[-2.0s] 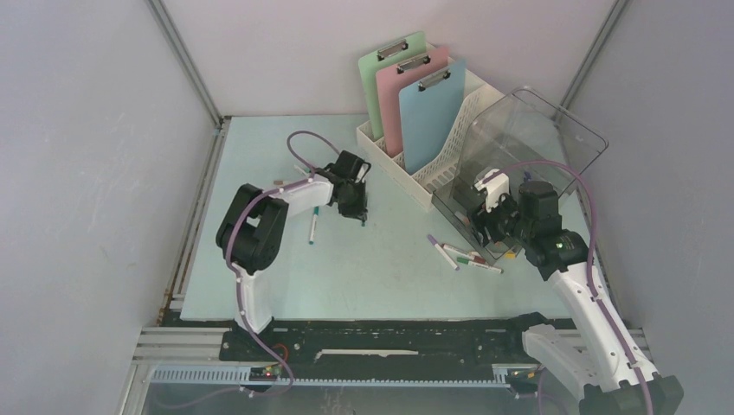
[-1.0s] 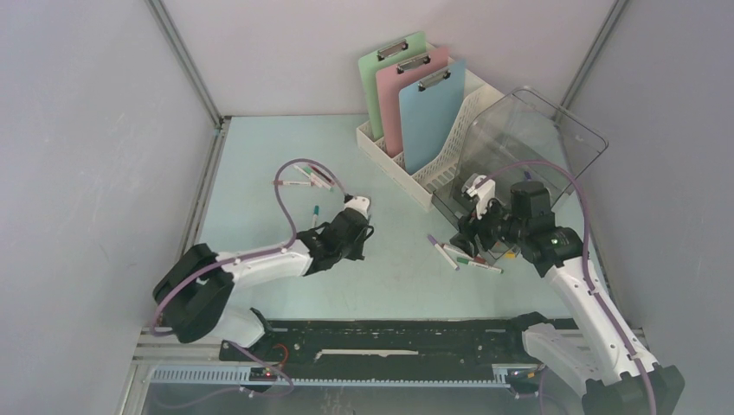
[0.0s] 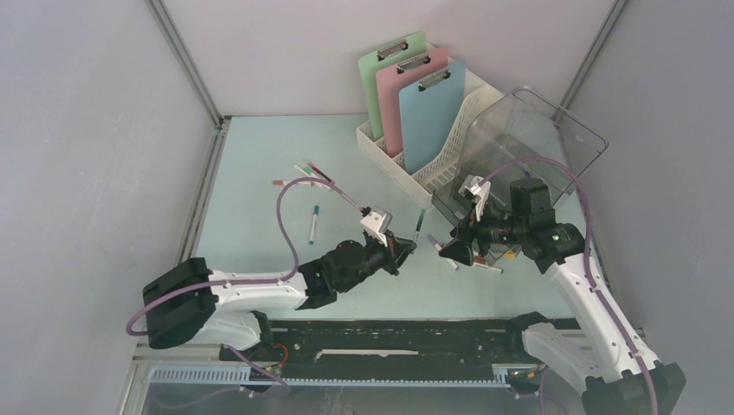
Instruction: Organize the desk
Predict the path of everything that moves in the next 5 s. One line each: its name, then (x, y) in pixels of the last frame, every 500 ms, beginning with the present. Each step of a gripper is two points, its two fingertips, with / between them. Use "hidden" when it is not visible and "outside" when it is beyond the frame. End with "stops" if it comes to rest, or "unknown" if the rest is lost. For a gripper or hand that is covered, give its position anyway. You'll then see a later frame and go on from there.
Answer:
green pen: (419, 227) (436, 222) (440, 220) (446, 221) (449, 222) (456, 223) (475, 213) (485, 209) (485, 209) (482, 214) (476, 225)
robot's left gripper: (415, 244)/(415, 244) (432, 247)/(432, 247) (438, 246)/(438, 246) (444, 248)/(444, 248) (438, 244)/(452, 253) (395, 232)/(424, 246) (371, 234)/(403, 245) (363, 235)/(395, 246) stops
robot's right gripper: (439, 252)/(449, 234) (435, 248)/(444, 234) (437, 242)/(444, 233) (438, 239)/(441, 235) (440, 237)/(440, 237) (451, 235)/(451, 235) (478, 220)/(478, 220) (484, 219)/(484, 219) stops

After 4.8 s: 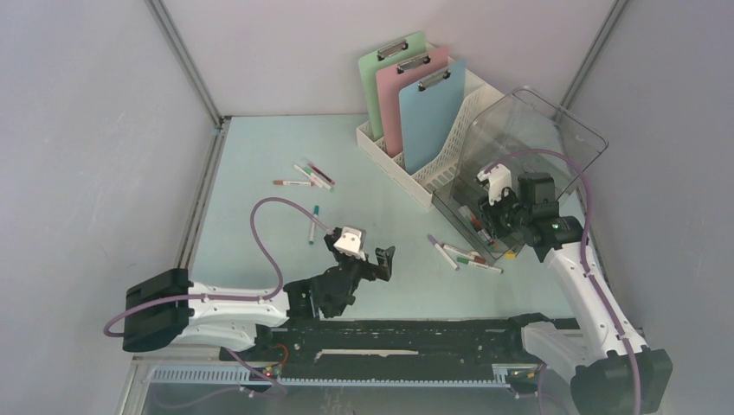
robot's left gripper: (360, 236)/(393, 246) (359, 236)/(392, 246) (331, 207)/(360, 205) (328, 174)/(348, 164) (325, 183)/(339, 175) (325, 183)/(336, 177) (323, 189)/(334, 183) (327, 165)/(342, 158) (328, 171)/(340, 164) (324, 176)/(334, 170) (323, 177)/(329, 174)

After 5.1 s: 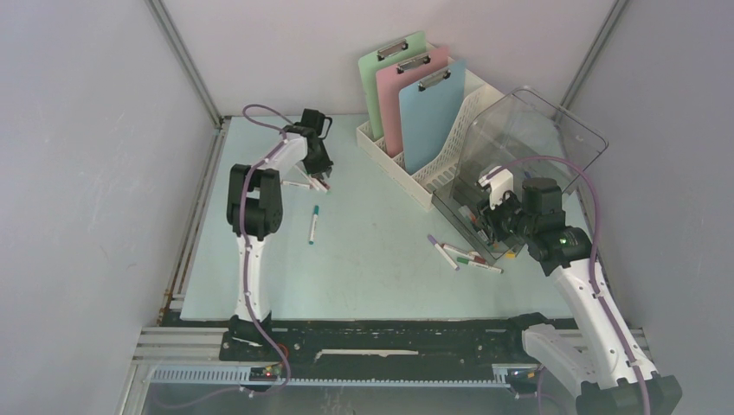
red pen: (318, 177) (319, 178) (320, 177) (320, 176) (322, 175) (327, 176) (339, 187) (354, 197) (380, 208) (404, 219) (420, 224)
robot's left gripper: (324, 178)/(327, 177) (337, 189)/(339, 189) (327, 193)/(339, 192) (320, 169)/(332, 165) (321, 177)/(330, 175) (327, 180)/(329, 180) (341, 192)/(341, 192) (351, 210)/(351, 210) (378, 222)/(378, 222) (405, 232)/(405, 232) (421, 241)/(421, 241)
robot's right gripper: (477, 221)/(485, 215) (477, 222)/(486, 215) (476, 222)/(485, 215) (476, 222)/(485, 215) (476, 222)/(485, 215) (476, 222)/(485, 215) (476, 222)/(484, 215) (467, 226)/(474, 218) (456, 235)/(463, 226) (450, 244)/(456, 234) (446, 247)/(452, 237)

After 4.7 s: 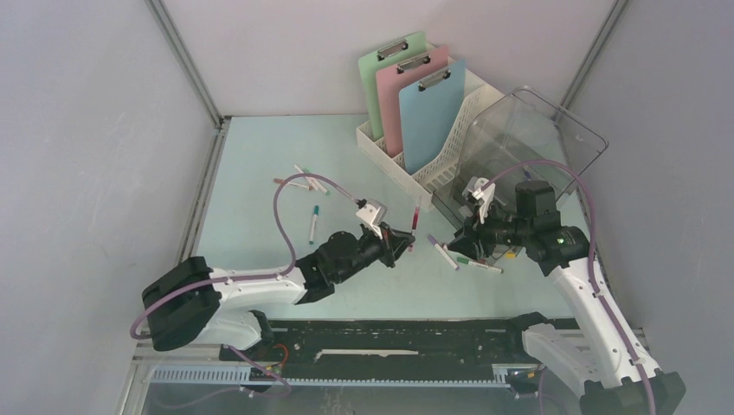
red pen: (414, 224) (426, 224) (439, 224) (444, 225) (444, 225) (444, 225) (458, 224) (480, 217) (489, 213) (489, 214) (478, 229)
robot's left gripper: (413, 237)/(413, 237) (431, 241)/(431, 241) (440, 242)/(440, 242) (443, 243)/(443, 243) (444, 244)/(444, 244) (440, 241)/(447, 247) (391, 228)/(416, 243) (346, 231)/(377, 240) (348, 234)/(378, 242) stops
robot's right gripper: (448, 246)/(454, 236) (444, 248)/(451, 237) (440, 236)/(448, 227) (441, 230)/(446, 226) (440, 230)/(442, 228) (440, 229)/(440, 229) (454, 227)/(454, 227) (484, 216)/(484, 216) (488, 217)/(488, 217) (484, 221)/(491, 216) (478, 224)/(488, 217)

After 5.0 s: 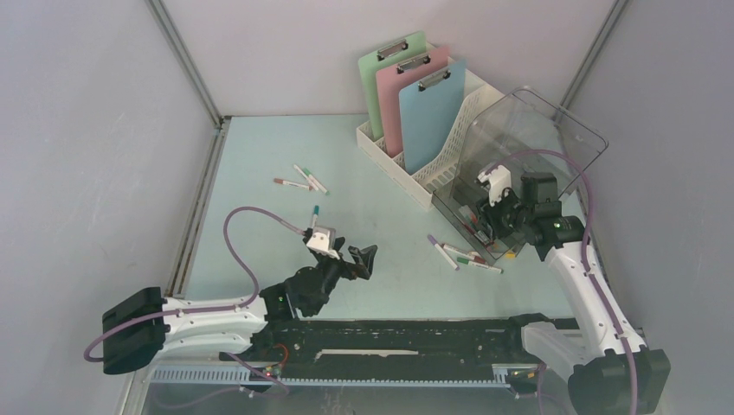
smoky plastic pen drawer: (486, 214) (486, 214) (486, 214) (486, 214) (486, 214) (486, 214) (486, 214) (486, 214) (488, 213) (495, 205) (504, 197)
robot's left gripper: (345, 237)/(375, 245) (345, 238)/(374, 245) (349, 239)/(376, 246) (360, 239)/(384, 248) (377, 245)/(397, 256) (384, 247)/(400, 261) (383, 247)/(399, 260) (382, 246)/(399, 257) (380, 246)/(398, 256) (375, 243)/(396, 253) (345, 218)/(372, 221)
robot's right gripper: (477, 224)/(487, 217) (468, 230)/(477, 221) (460, 239)/(469, 227) (456, 245)/(464, 232) (454, 255)/(458, 236) (449, 259)/(450, 245) (452, 251)/(452, 249) (453, 251)/(453, 251) (463, 244)/(463, 244) (485, 224)/(485, 224) (497, 218)/(498, 217)

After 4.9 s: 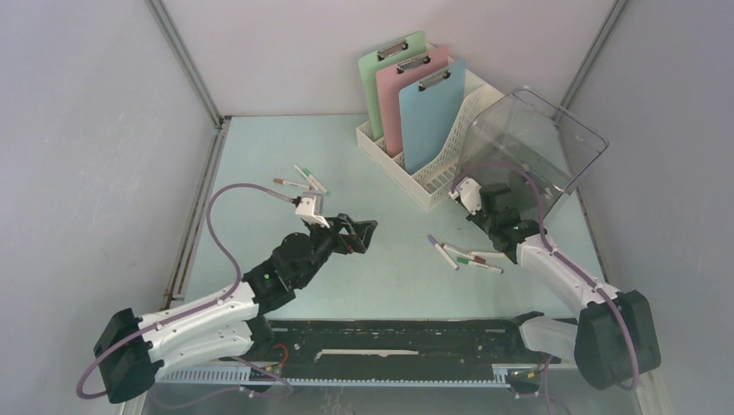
robot's left gripper: (347, 218)/(374, 221) (368, 224)/(391, 229) (414, 225)/(431, 226) (463, 224)/(476, 218) (481, 223)/(489, 218) (484, 220)/(489, 215) (483, 216)/(486, 213) (481, 215)/(486, 212) (482, 213)/(488, 210) (483, 214)/(489, 211) (488, 211)/(488, 211)
robot's right gripper: (497, 218)/(498, 217) (501, 219)/(504, 217) (482, 220)/(487, 215) (489, 213)/(496, 208) (492, 208)/(500, 202) stops

